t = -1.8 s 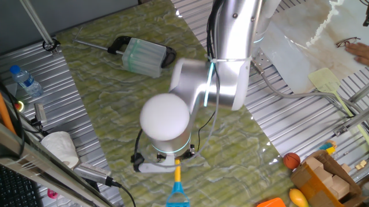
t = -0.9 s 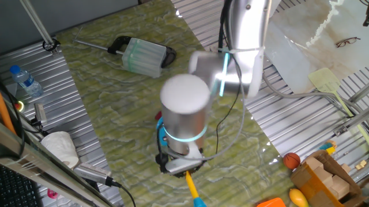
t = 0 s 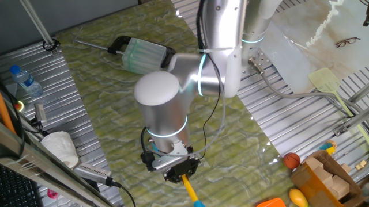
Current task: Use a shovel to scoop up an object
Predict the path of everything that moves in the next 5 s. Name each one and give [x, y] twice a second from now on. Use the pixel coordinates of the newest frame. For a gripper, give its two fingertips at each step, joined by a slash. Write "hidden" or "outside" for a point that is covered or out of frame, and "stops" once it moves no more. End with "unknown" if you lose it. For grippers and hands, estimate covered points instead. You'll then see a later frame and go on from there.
blue and yellow toy shovel: [180, 171] [184, 163] [185, 162] [185, 161] [186, 161] [186, 160] [187, 159] [187, 157] [186, 154] [186, 152] [185, 150]
red oval toy: hidden hidden hidden [167, 117] [167, 117] [167, 118] [166, 116] [165, 113] [164, 110] [163, 107] [162, 105]
gripper: [188, 179]/[184, 181] [190, 173]/[186, 175] [190, 173]/[186, 175] [192, 170]/[188, 171] [192, 170]/[188, 171] [192, 170]/[188, 171] [194, 168]/[190, 169] [194, 167]/[190, 168] [193, 164]/[189, 165] [191, 161]/[187, 163] [189, 159]/[186, 161]

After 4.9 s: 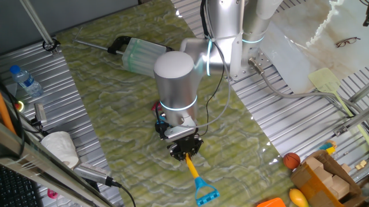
blue and yellow toy shovel: [185, 151] [184, 149] [183, 147] [183, 146] [182, 144] [182, 139] [182, 134] [182, 129] [183, 124] [184, 123] [184, 122]
red oval toy: [162, 105] [162, 104] [161, 104] [161, 104] [160, 100] [159, 94] [159, 88] [159, 85] stops
gripper: [190, 160]/[187, 161] [188, 158]/[185, 159] [188, 156]/[185, 158] [188, 155]/[184, 156] [187, 153]/[184, 154] [186, 148]/[183, 150] [188, 143]/[185, 144] [187, 137]/[184, 139] [189, 132]/[186, 134] [189, 128]/[186, 130] [190, 129]/[187, 130]

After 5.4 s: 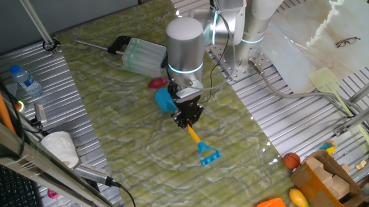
blue and yellow toy shovel: [184, 121] [186, 121] [187, 121] [184, 121] [182, 121] [180, 120] [180, 118] [179, 116] [178, 114] [177, 112] [176, 111]
red oval toy: [158, 83] [158, 82] [158, 82] [158, 82] [158, 82] [158, 82] [157, 82] [157, 81] [155, 80] [153, 79] [150, 77]
gripper: [190, 128]/[187, 130] [190, 130]/[187, 131] [191, 128]/[188, 129] [188, 132]/[185, 133] [188, 130]/[185, 131] [185, 128]/[182, 129] [186, 125]/[182, 126] [185, 125]/[181, 126] [184, 121]/[181, 123] [183, 119]/[180, 121] [182, 119]/[179, 120]

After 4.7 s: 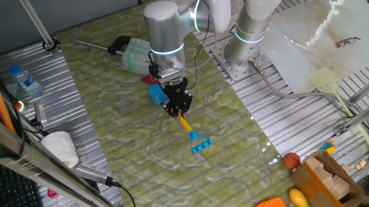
blue and yellow toy shovel: [176, 112] [175, 110] [175, 110] [175, 110] [175, 110] [174, 111] [173, 113] [172, 115] [170, 118] [168, 118] [166, 118]
gripper: [182, 119]/[179, 120] [182, 117]/[179, 118] [181, 117]/[178, 118] [182, 115]/[179, 117] [182, 115]/[179, 116] [181, 118]/[178, 119] [181, 117]/[177, 118] [178, 122]/[175, 124] [176, 124]/[173, 126] [173, 127]/[169, 129] [172, 126]/[168, 128]

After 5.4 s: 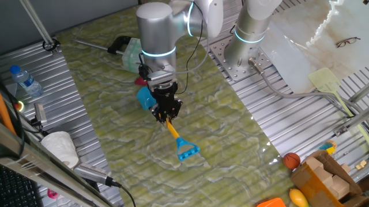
blue and yellow toy shovel: [165, 118] [164, 116] [164, 112] [164, 112] [164, 112] [164, 113] [164, 112] [162, 111] [162, 112] [162, 111] [164, 110]
gripper: [170, 125]/[167, 126] [170, 123]/[166, 124] [170, 120]/[166, 121] [170, 116]/[167, 117] [169, 117]/[166, 118] [169, 120]/[166, 122] [169, 116]/[166, 117] [168, 120]/[165, 122] [168, 119]/[165, 120] [168, 118]/[165, 120] [170, 116]/[168, 118]

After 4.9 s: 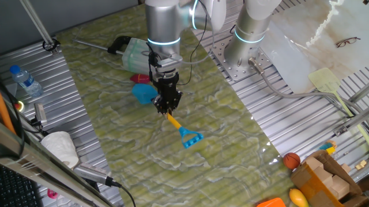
blue and yellow toy shovel: [164, 110] [167, 108] [169, 106] [169, 105] [169, 106] [165, 109] [159, 111] [164, 109] [165, 112] stops
gripper: [170, 117]/[167, 118] [172, 113]/[169, 115] [174, 111]/[172, 113] [175, 111]/[172, 112] [175, 111]/[172, 113] [173, 114]/[171, 115] [165, 116]/[162, 118] [172, 118]/[169, 120] [170, 115]/[167, 117] [169, 118]/[166, 120] [168, 120]/[165, 121]

